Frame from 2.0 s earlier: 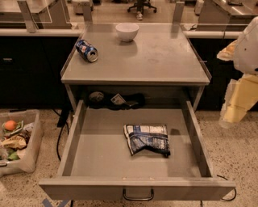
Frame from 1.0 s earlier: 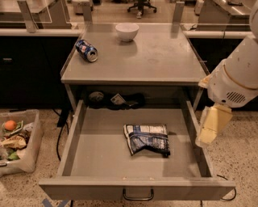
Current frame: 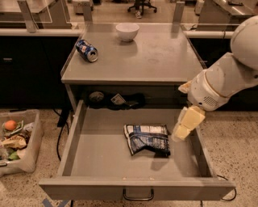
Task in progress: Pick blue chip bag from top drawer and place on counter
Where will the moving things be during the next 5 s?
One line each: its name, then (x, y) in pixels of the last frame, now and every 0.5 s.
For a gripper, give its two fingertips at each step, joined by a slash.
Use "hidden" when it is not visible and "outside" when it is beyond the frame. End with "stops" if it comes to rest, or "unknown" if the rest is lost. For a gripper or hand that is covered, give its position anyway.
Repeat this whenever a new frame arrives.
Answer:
blue chip bag: (147, 139) (147, 139) (147, 139) (147, 139) (147, 139) (147, 139) (147, 139) (147, 140) (147, 141) (146, 145) (145, 142)
robot gripper: (176, 139)/(180, 89) (165, 138)/(169, 90) (159, 144)/(164, 97) (150, 153)/(155, 110) (145, 161)/(150, 118) (142, 164)/(147, 122) (142, 159)/(148, 119) (142, 158)/(147, 123) (142, 157)/(147, 127) (142, 149)/(144, 135) (142, 143)/(144, 136)

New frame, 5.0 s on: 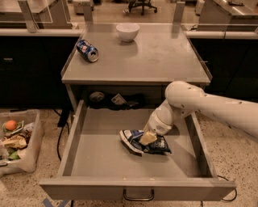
blue chip bag: (145, 142) (138, 123) (131, 100) (131, 79) (130, 57) (135, 61) (140, 65) (139, 64) (136, 61) stops
robot gripper: (142, 143)/(144, 136) (135, 122)/(137, 115) (129, 98)/(131, 91) (128, 76)/(131, 69) (127, 54)/(130, 46) (133, 58)/(135, 51) (138, 62)/(140, 57) (137, 61)/(139, 56) (134, 59)/(136, 54) (135, 59)/(137, 54) (134, 62)/(137, 52)

